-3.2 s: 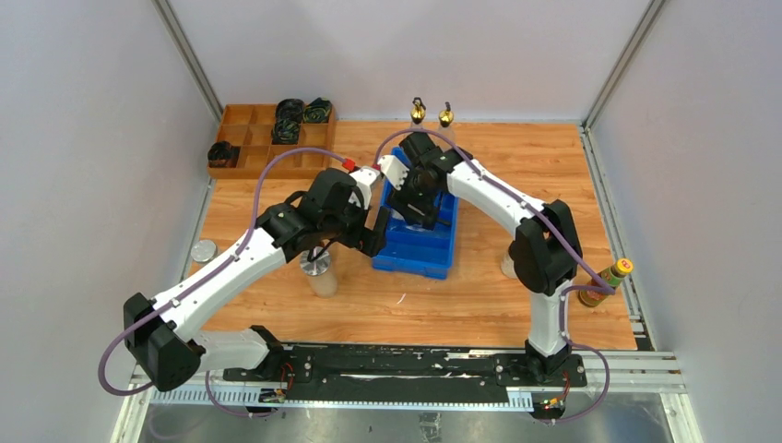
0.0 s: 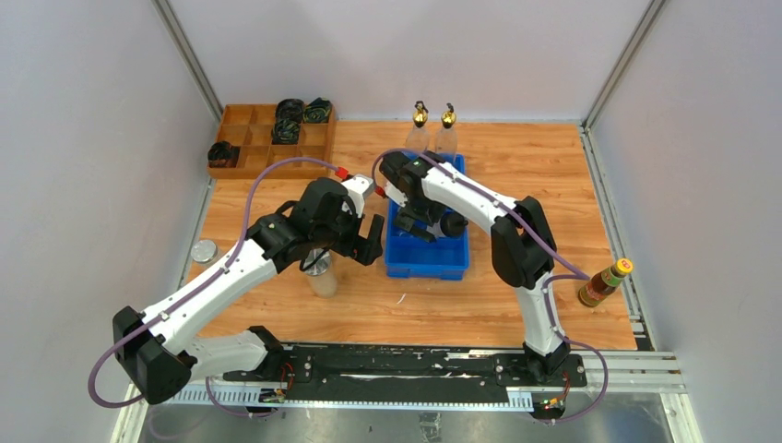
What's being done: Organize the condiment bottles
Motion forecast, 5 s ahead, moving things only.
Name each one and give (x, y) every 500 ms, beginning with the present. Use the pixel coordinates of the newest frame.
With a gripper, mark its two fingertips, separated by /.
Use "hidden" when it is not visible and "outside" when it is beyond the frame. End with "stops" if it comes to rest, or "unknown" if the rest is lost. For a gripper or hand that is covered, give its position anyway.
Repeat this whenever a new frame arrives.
robot's left gripper: (350, 235)/(381, 251) (351, 236)/(382, 252) (351, 236)/(382, 252) (371, 227)/(398, 242) (421, 205)/(441, 230) (447, 201)/(462, 228) (457, 200)/(469, 226) (458, 203)/(470, 228) (456, 207)/(467, 229) (447, 209)/(458, 229) (431, 200)/(444, 219)
robot's right gripper: (434, 239)/(450, 210) (430, 224)/(449, 194) (441, 189)/(443, 187) (492, 194)/(496, 192) (519, 186)/(523, 186) (520, 188)/(524, 188) (517, 189)/(521, 188) (514, 190)/(517, 190) stops

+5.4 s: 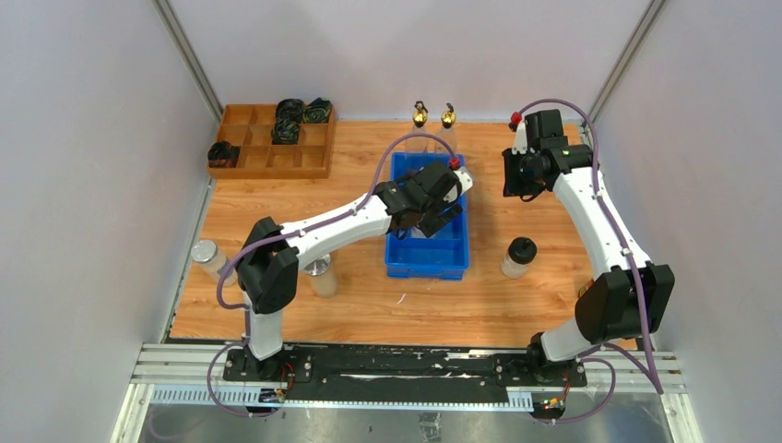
black-lidded shaker jar: (418, 228) (415, 226) (412, 225) (410, 223) (407, 222) (405, 221) stops
black-lidded shaker jar: (518, 257) (518, 257) (518, 257) (518, 257) (518, 257) (517, 257) (516, 257) (515, 256) (495, 224) (459, 215) (441, 225)
robot's left gripper: (412, 197)/(432, 221) (441, 184)/(461, 209) (451, 229)/(470, 253) (438, 213)/(463, 230) (424, 216)/(451, 232) (420, 180)/(454, 200) (360, 206)/(397, 223) (352, 213)/(389, 229) stops
robot's right gripper: (505, 193)/(510, 193) (503, 194)/(512, 193) (506, 192)/(515, 192) (505, 196)/(515, 196) (505, 198)/(515, 197) (505, 210)/(533, 209) (504, 243)/(542, 245) (509, 250)/(531, 252) (505, 225)/(530, 227) (447, 217)/(470, 210) (430, 219)/(451, 210)

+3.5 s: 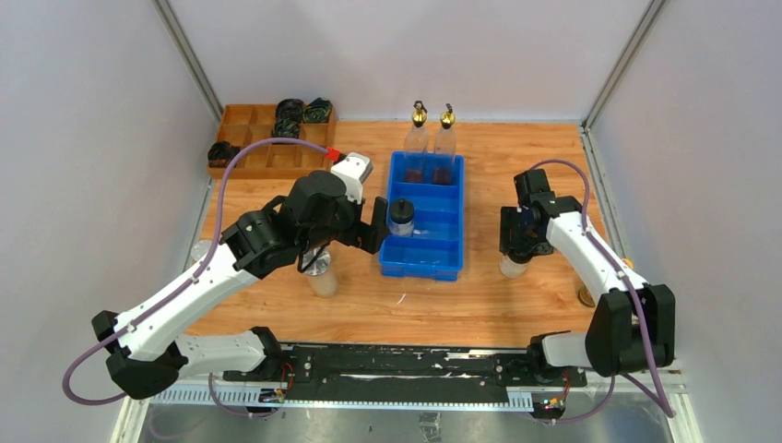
black-lidded shaker jar: (516, 257) (496, 227) (461, 213) (441, 226) stops
robot's left gripper: (352, 213)/(388, 229) (353, 213)/(390, 230) (352, 213)/(390, 228) (352, 214)/(389, 229) (351, 214)/(389, 230) (351, 214)/(388, 230) (347, 218)/(384, 234) (354, 231)/(387, 250) (363, 234)/(395, 253) (368, 231)/(399, 250) (372, 229)/(403, 247)
robot's right gripper: (507, 251)/(533, 253) (506, 233)/(531, 234) (450, 214)/(473, 207) (431, 220)/(453, 212) (430, 224)/(451, 215) (423, 230)/(455, 214) (503, 204)/(546, 203) (583, 249)/(629, 271) (592, 269)/(635, 296) (594, 266)/(629, 297) (596, 260)/(628, 290)

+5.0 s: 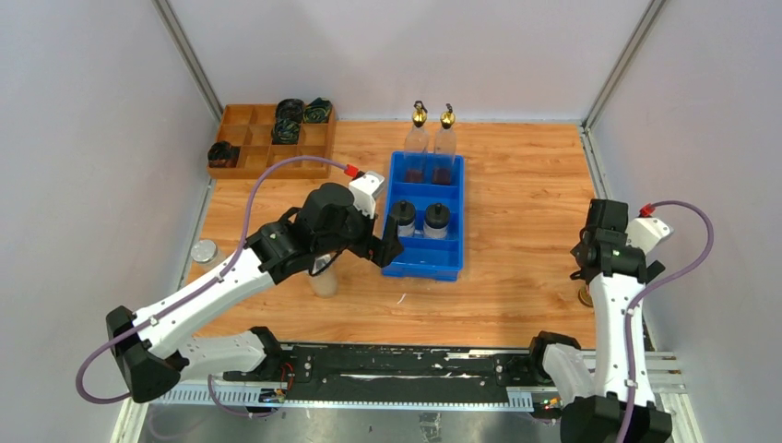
yellow-capped sauce bottle: (604, 283) (604, 283) (600, 283) (576, 248) (505, 206) (494, 196) (479, 181) (456, 184) (447, 180) hidden hidden
robot's left gripper: (372, 229)/(403, 247) (377, 230)/(407, 248) (378, 233)/(408, 250) (370, 229)/(402, 244) (359, 223)/(394, 237) (357, 221)/(392, 235) stops
robot's right gripper: (597, 260)/(629, 290) (609, 263)/(627, 280) (609, 264)/(621, 276) (580, 227)/(594, 237) (504, 187)/(519, 191) (488, 186)/(504, 187) (474, 160)/(490, 159) (449, 166)/(464, 164) (439, 160)/(455, 158) (437, 184)/(451, 182) (437, 184)/(451, 183)

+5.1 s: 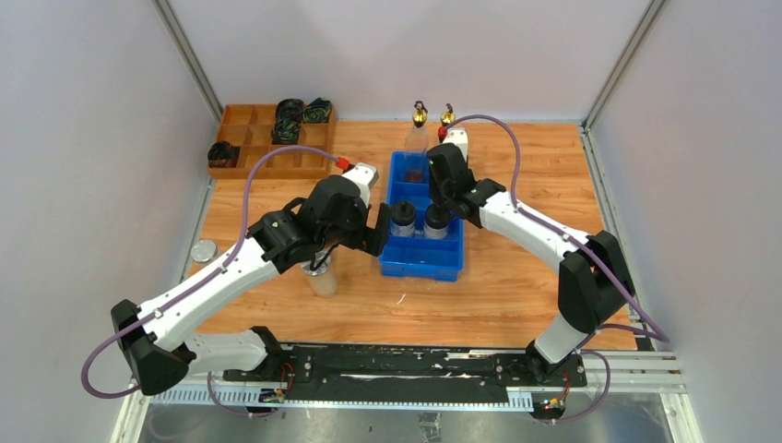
yellow-capped sauce bottle: hidden hidden (314, 245) hidden hidden hidden (324, 246) (328, 246) (333, 246) (340, 246) (340, 246)
robot's left gripper: (351, 223)/(387, 236) (347, 215)/(383, 229) (284, 200)/(324, 199) (282, 236)/(318, 232) (304, 234)/(325, 232) (307, 233)/(326, 231) (312, 224)/(331, 223) (316, 222)/(335, 221) (324, 220)/(342, 219) (337, 213)/(355, 213) (319, 214)/(355, 215)
robot's right gripper: (436, 183)/(451, 182) (428, 181)/(458, 179) (458, 168)/(493, 168) (458, 189)/(490, 186) (457, 197)/(486, 195) (456, 200)/(483, 197) (458, 199)/(485, 197) (459, 199)/(486, 197) (461, 201)/(489, 199) (467, 201)/(495, 199) (467, 202)/(495, 200)

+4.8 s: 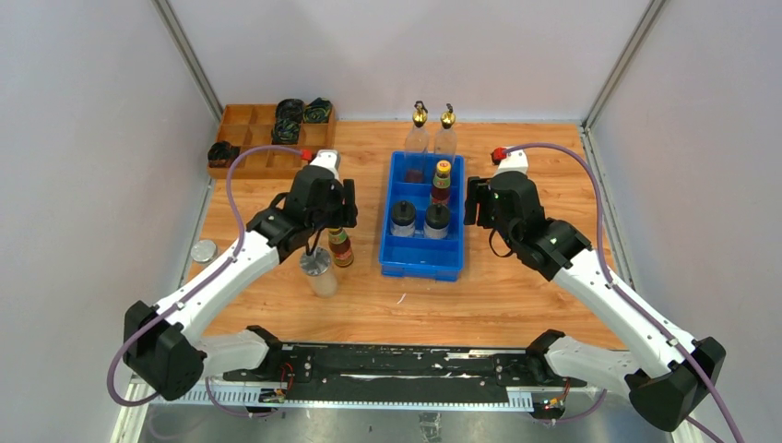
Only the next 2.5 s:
yellow-capped sauce bottle: (340, 246) (340, 246) (343, 241) (347, 231) (359, 203) (373, 181)
robot's left gripper: (331, 209)/(356, 210) (308, 225)/(343, 227) (326, 227)/(343, 228) (331, 222)/(346, 224) (345, 179)/(360, 182) (364, 153)/(379, 157)

